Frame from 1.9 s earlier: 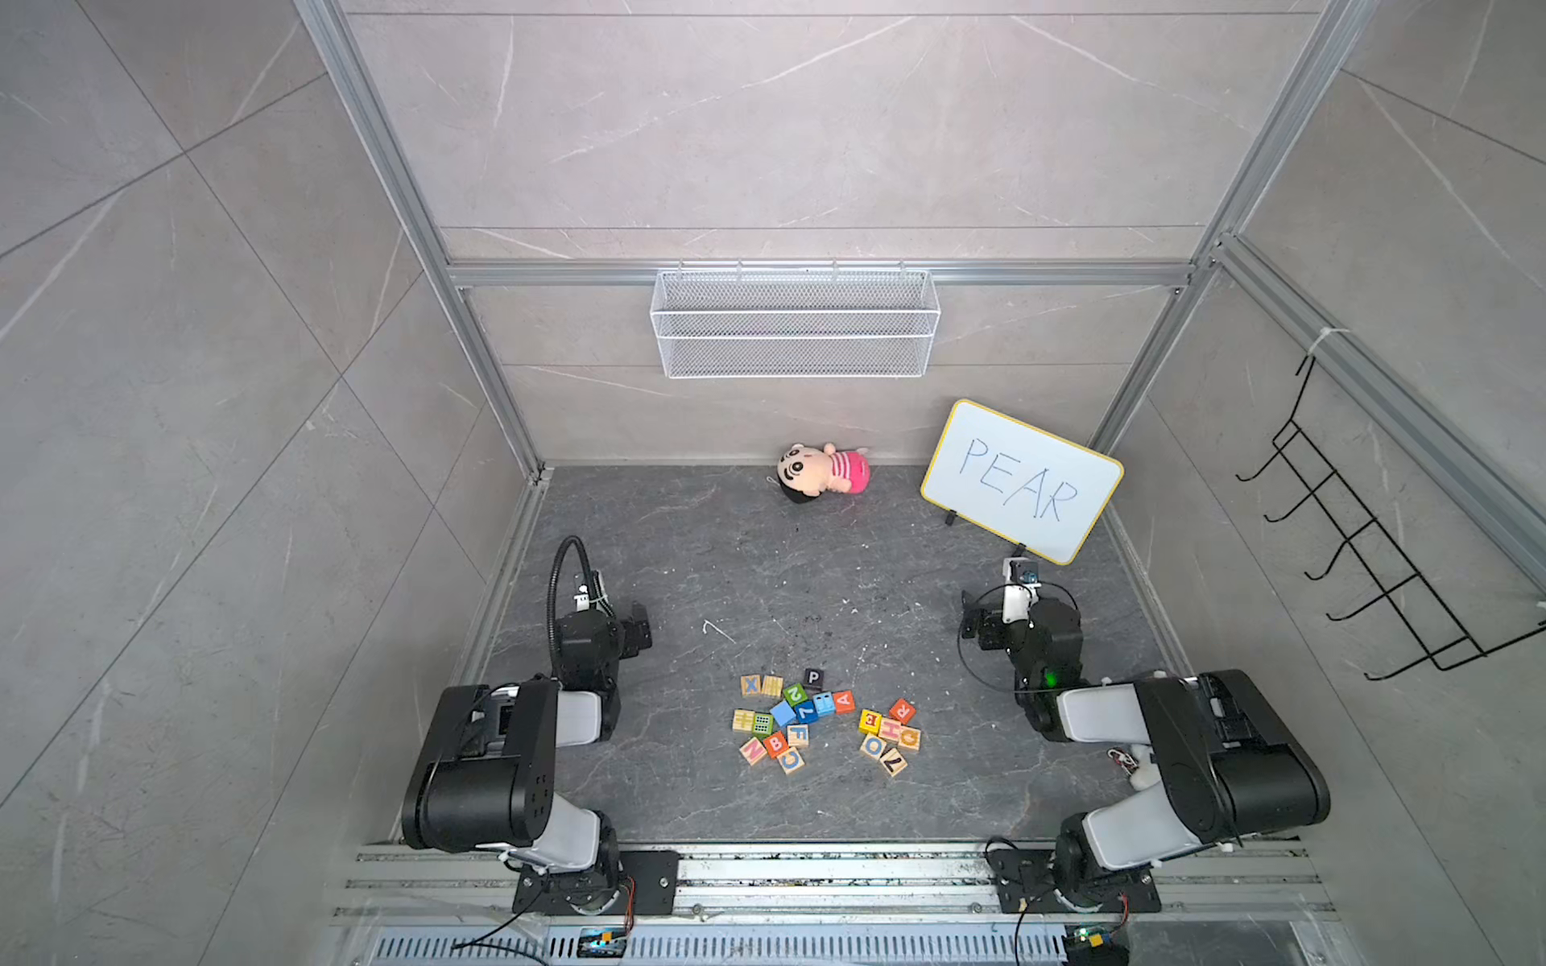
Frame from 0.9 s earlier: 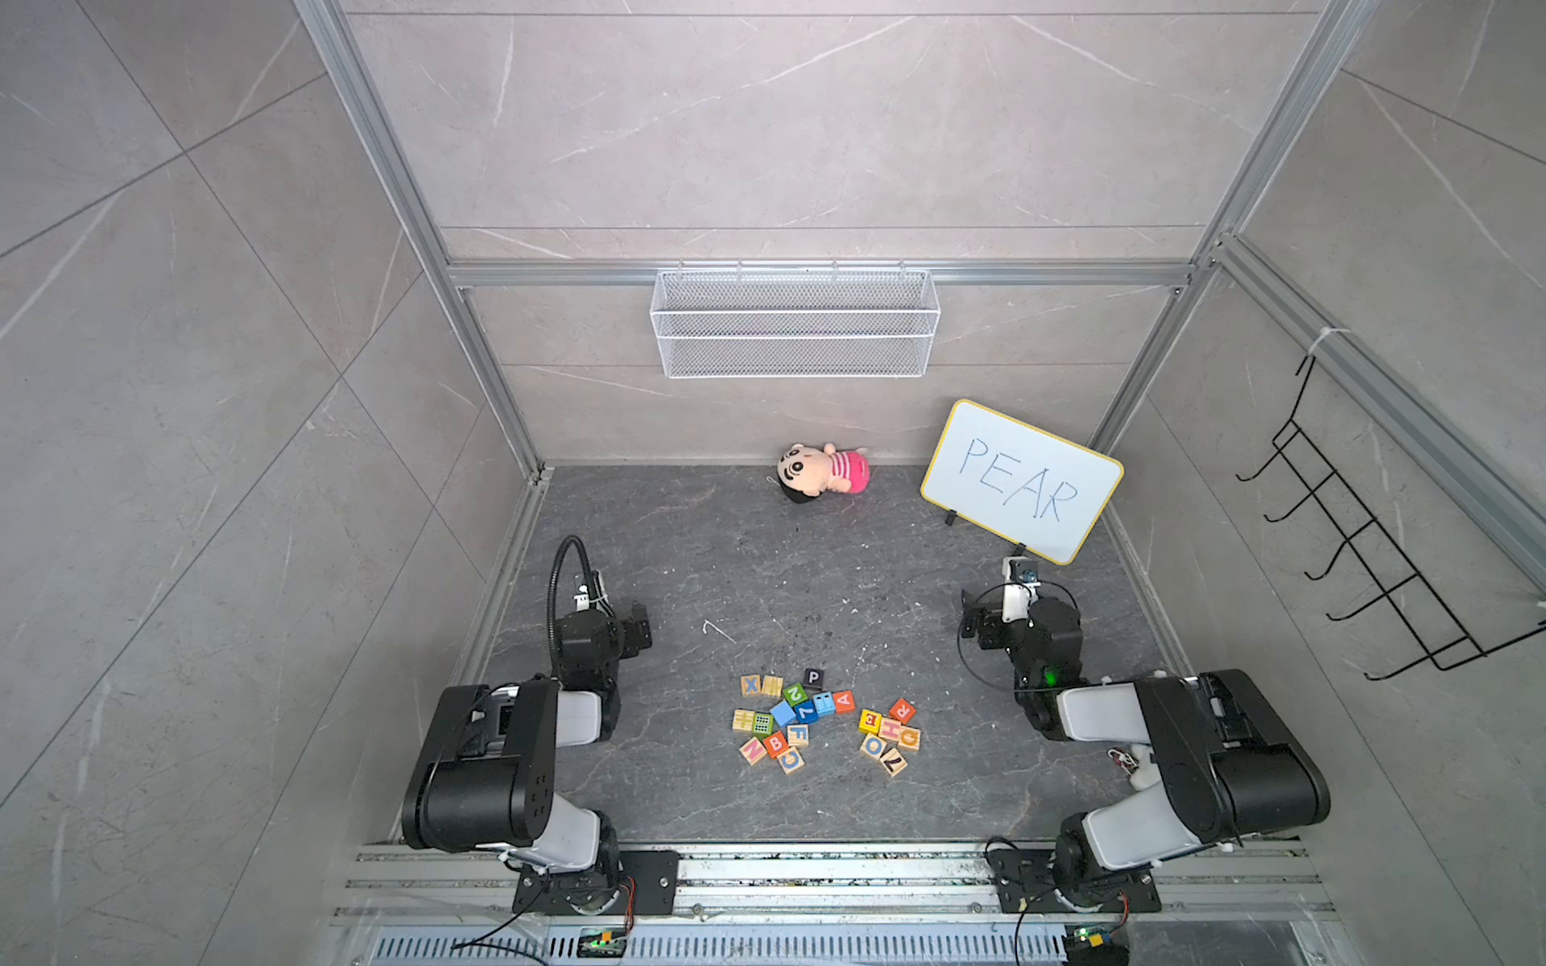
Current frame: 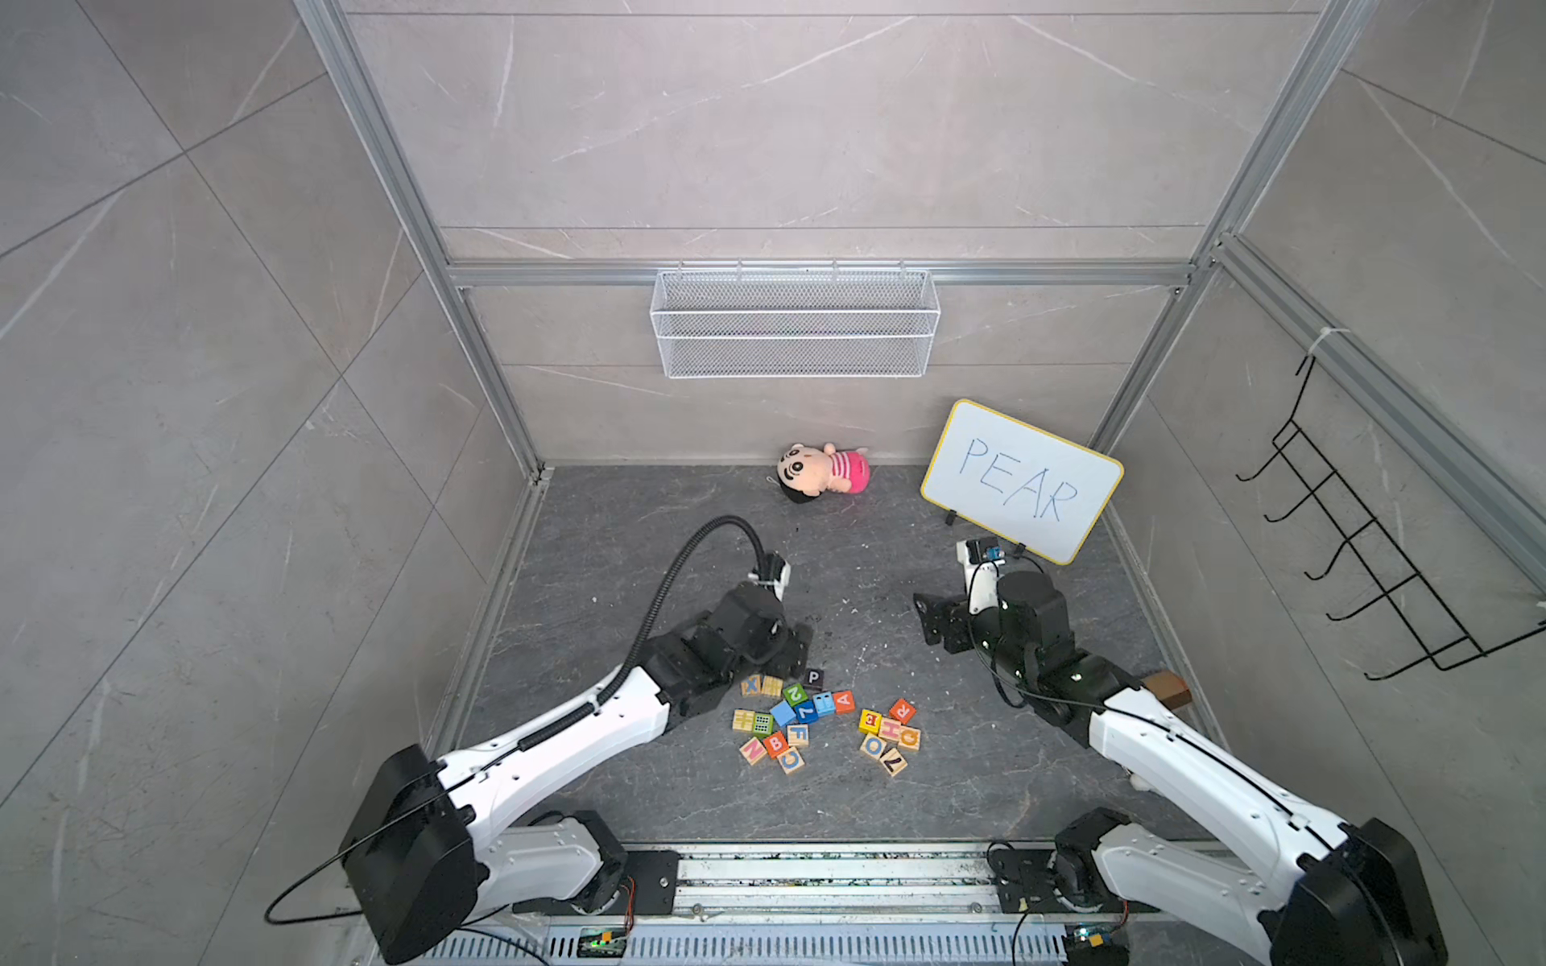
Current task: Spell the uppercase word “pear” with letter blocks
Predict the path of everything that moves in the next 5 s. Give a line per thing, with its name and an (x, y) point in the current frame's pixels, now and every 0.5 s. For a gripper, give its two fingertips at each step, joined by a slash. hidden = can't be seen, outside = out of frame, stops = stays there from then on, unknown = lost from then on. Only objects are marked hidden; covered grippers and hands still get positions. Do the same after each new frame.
robot's left gripper: (760, 619)/(808, 631) (750, 670)/(793, 677) (796, 660)/(835, 667) (795, 665)/(835, 669) (789, 675)/(825, 679) (805, 675)/(837, 681) (803, 679)/(833, 684) (806, 681)/(829, 686) (807, 680)/(826, 684) (806, 679)/(824, 683) (808, 655)/(827, 660)
robot's right gripper: (914, 597)/(963, 587) (919, 640)/(956, 626) (917, 626)/(959, 612) (934, 621)/(979, 612) (933, 622)/(978, 613) (930, 622)/(976, 613) stops

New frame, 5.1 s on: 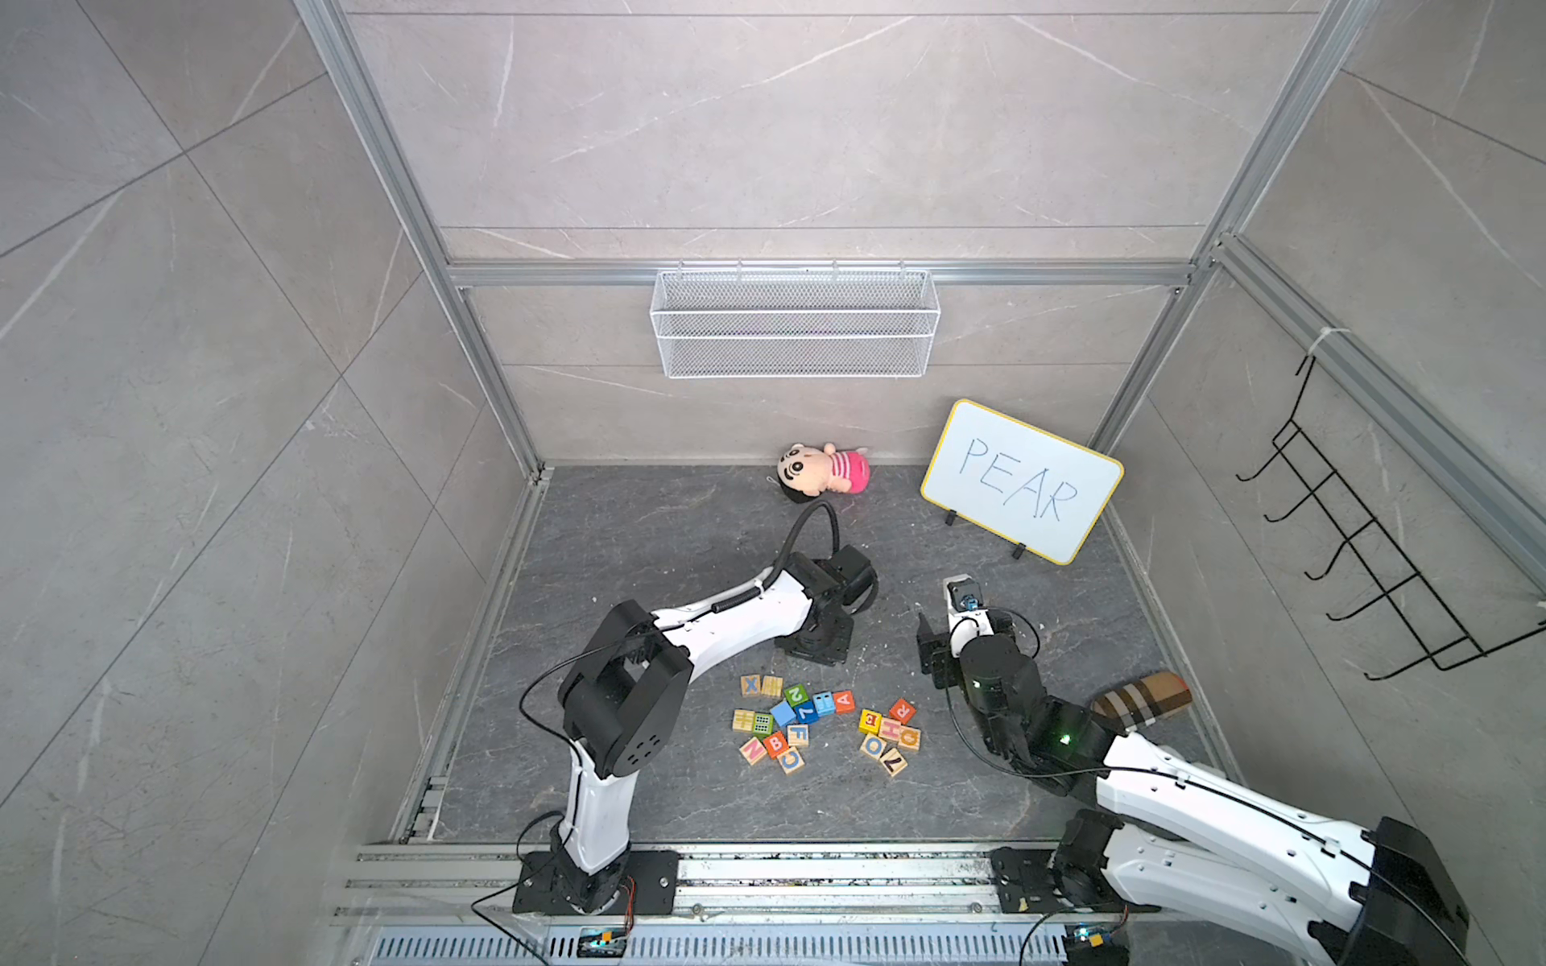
robot's left gripper: (806, 649)/(824, 654) (761, 618)/(779, 620) (713, 591)/(731, 592) (726, 597)/(743, 599) (733, 593)/(750, 594) (737, 598)/(754, 598) (731, 599)/(760, 600) (744, 549)/(778, 553) (771, 646)/(802, 659) (798, 685)/(826, 707) (847, 692)/(870, 722)
robot's right gripper: (921, 616)/(972, 604) (915, 612)/(967, 599) (913, 610)/(965, 596) (908, 612)/(960, 597) (905, 609)/(957, 594) (903, 611)/(955, 595) (903, 611)/(955, 595) (905, 608)/(958, 592) (896, 636)/(930, 619) (859, 693)/(883, 671) (895, 672)/(924, 659)

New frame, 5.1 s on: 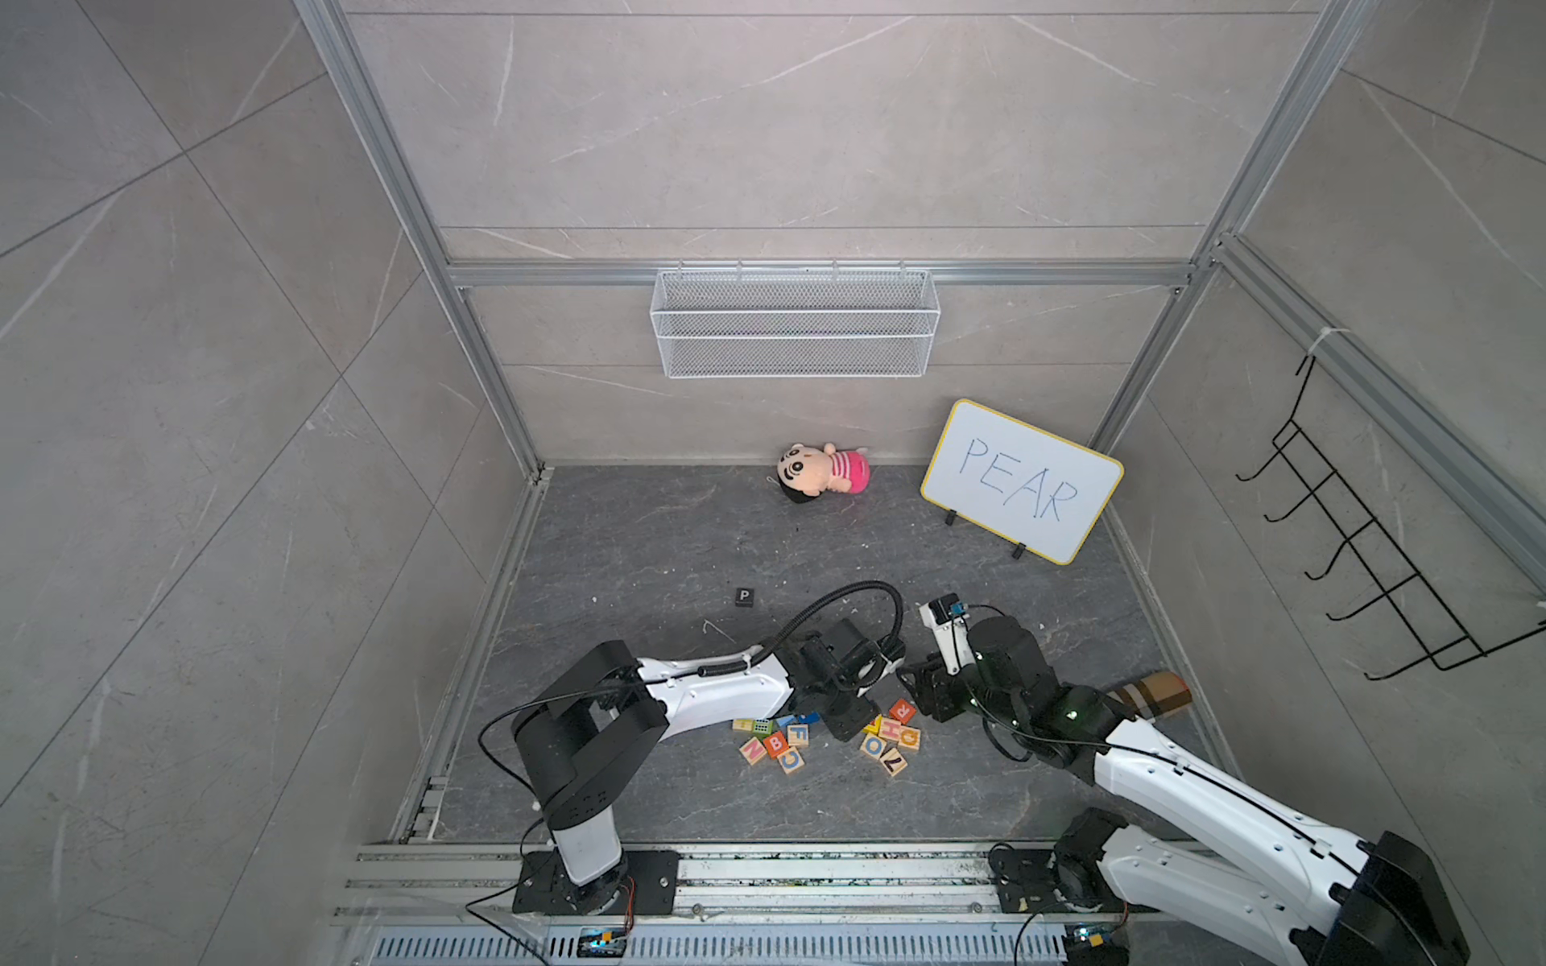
yellow letter E block: (870, 722) hidden hidden (846, 683) hidden hidden hidden hidden hidden hidden hidden
robot's left gripper: (849, 692)/(871, 723) (864, 694)/(883, 727) (860, 674)/(879, 701) (828, 640)/(856, 660) (839, 653)/(862, 686) (839, 664)/(855, 695) (846, 669)/(854, 685) (842, 634)/(854, 648) (800, 563)/(818, 567) (781, 589)/(798, 591) (769, 598)/(785, 599)
robot's right gripper: (897, 673)/(926, 660) (911, 675)/(940, 663) (918, 670)/(950, 657) (918, 669)/(950, 656) (915, 670)/(949, 656) (904, 687)/(935, 669) (898, 692)/(929, 673) (886, 673)/(917, 653) (830, 623)/(859, 604) (818, 620)/(845, 601) (817, 620)/(845, 601)

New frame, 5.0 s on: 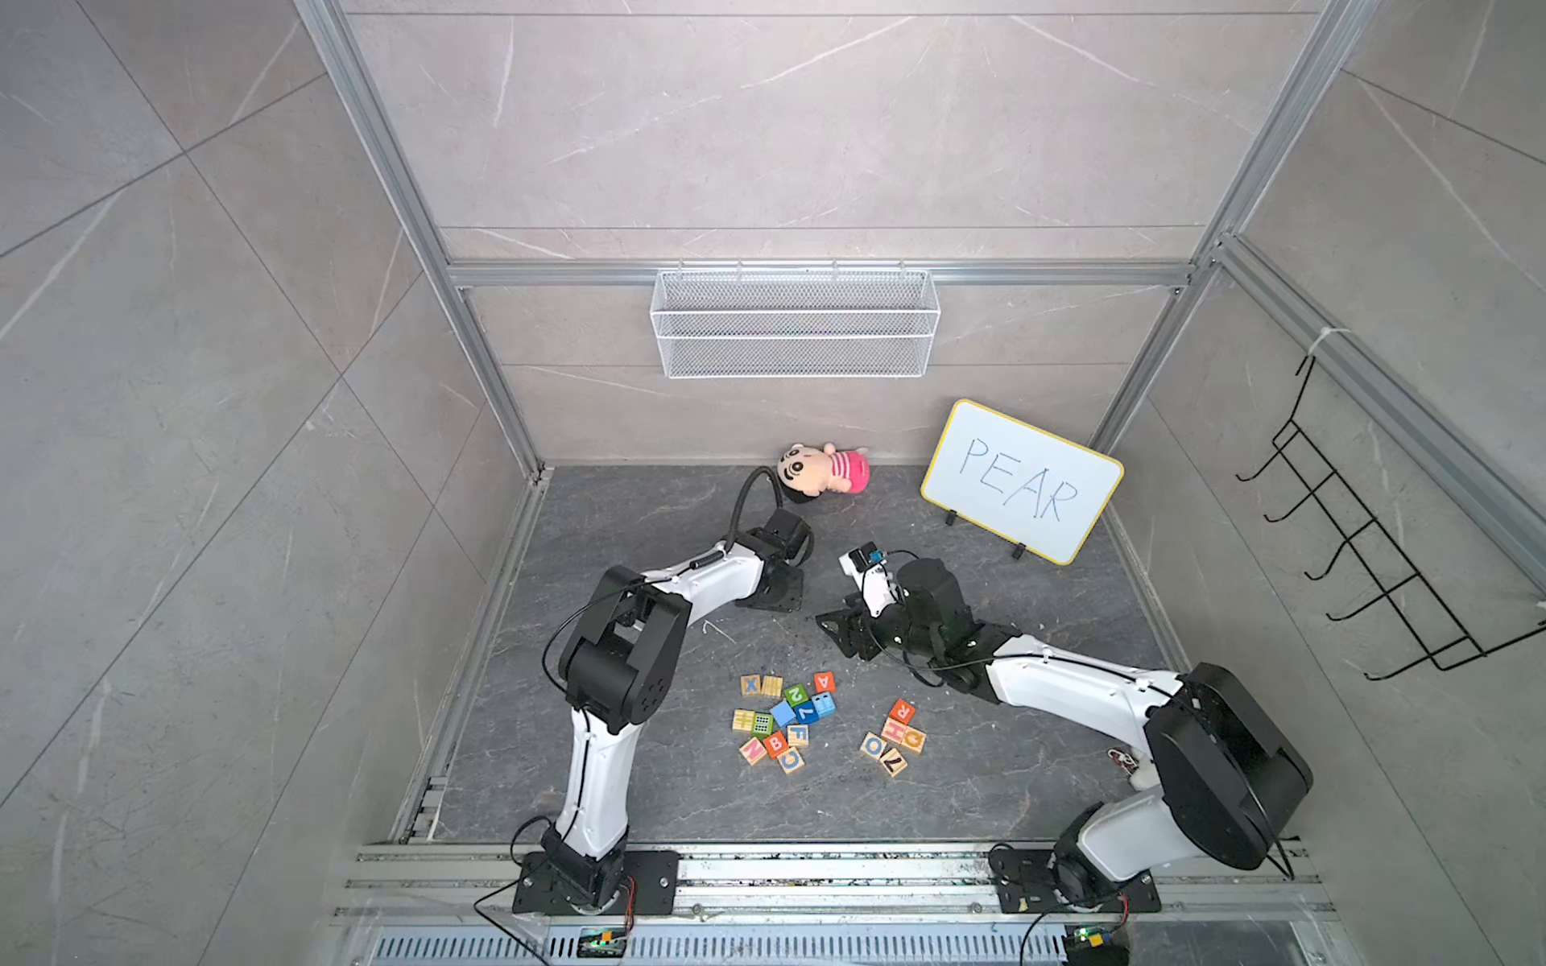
robot's left gripper: (769, 598)/(785, 599) (771, 597)/(788, 598) (772, 595)/(788, 597) (771, 595)/(790, 597) (765, 593)/(790, 595) (743, 597)/(765, 597) (733, 627)/(749, 627) (724, 646)/(755, 648) (727, 672)/(774, 685) (735, 675)/(779, 698) (745, 674)/(788, 697)
robot's right gripper: (817, 620)/(845, 601) (815, 623)/(846, 600) (815, 625)/(848, 602) (815, 626)/(848, 603) (814, 627)/(847, 603) (816, 626)/(851, 602) (809, 642)/(843, 615) (825, 659)/(864, 641) (799, 680)/(840, 666) stops

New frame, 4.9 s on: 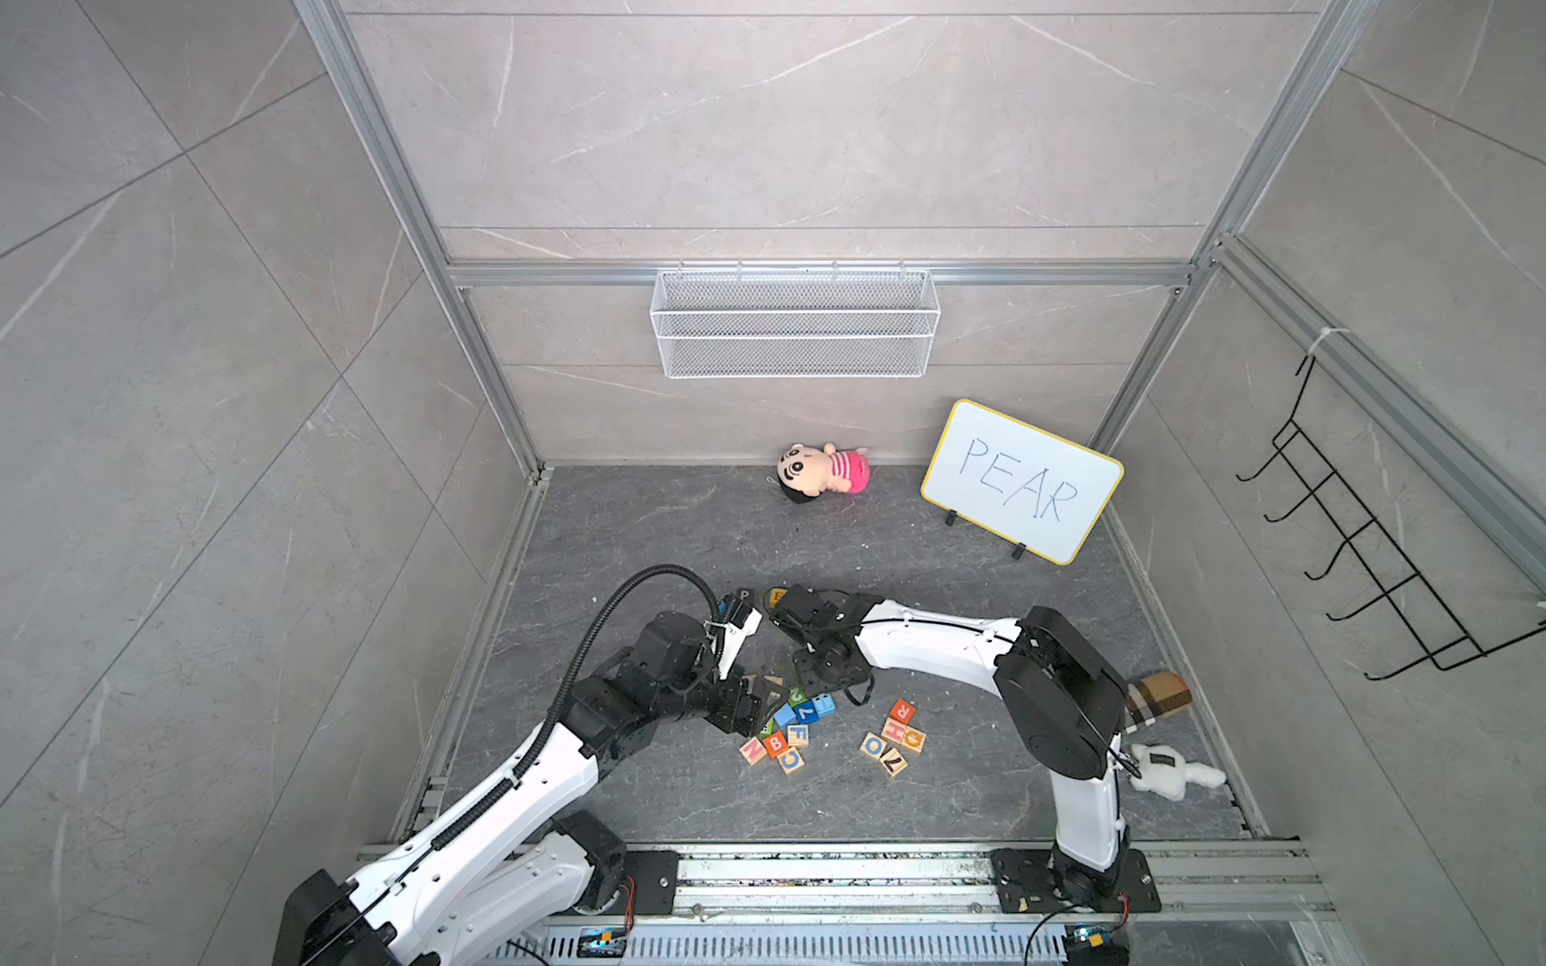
robot's left gripper: (744, 673)/(787, 696) (748, 670)/(791, 694) (754, 662)/(796, 688) (767, 604)/(811, 631) (767, 588)/(809, 612) stops
robot's right gripper: (810, 682)/(840, 673) (819, 676)/(835, 671) (818, 660)/(835, 654) (822, 582)/(837, 577) (811, 591)/(825, 584) (806, 601)/(821, 593) (794, 609)/(828, 589) (809, 613)/(845, 593) (830, 610)/(865, 589) (840, 594)/(877, 575) (849, 593)/(870, 584)

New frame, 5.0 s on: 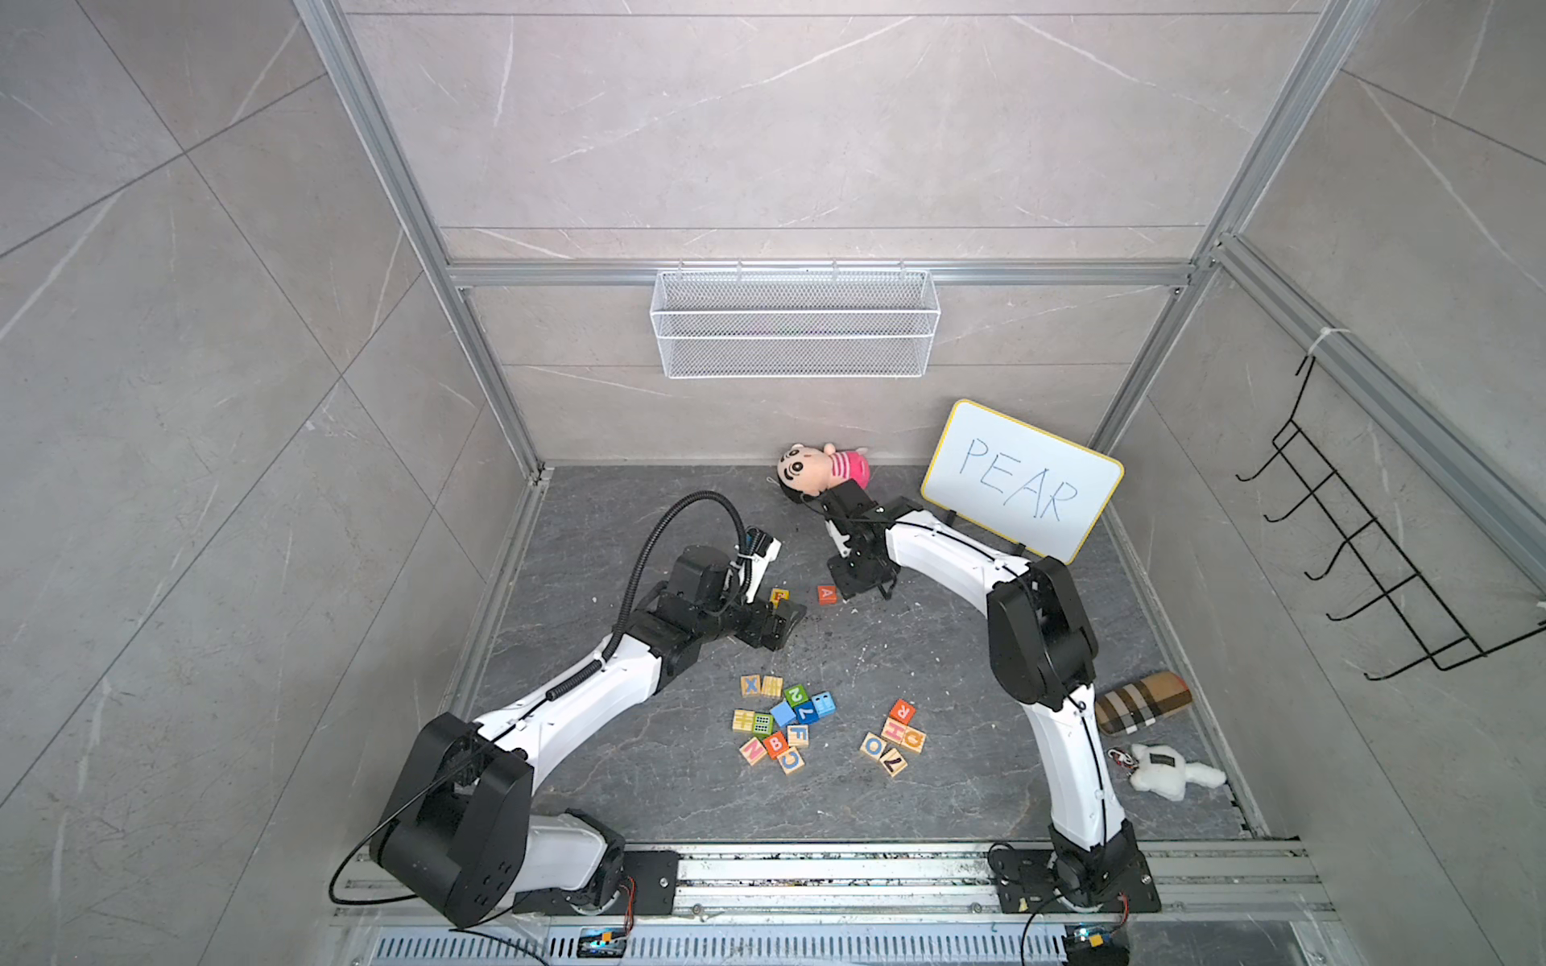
robot's right gripper: (844, 588)/(869, 577) (854, 618)/(855, 618) (837, 612)/(838, 612) (833, 593)/(834, 593) (821, 572)/(831, 570) (802, 585)/(835, 578) (798, 575)/(829, 569) (802, 581)/(831, 575) (808, 580)/(824, 577) (813, 588)/(829, 586) (811, 591)/(827, 590)

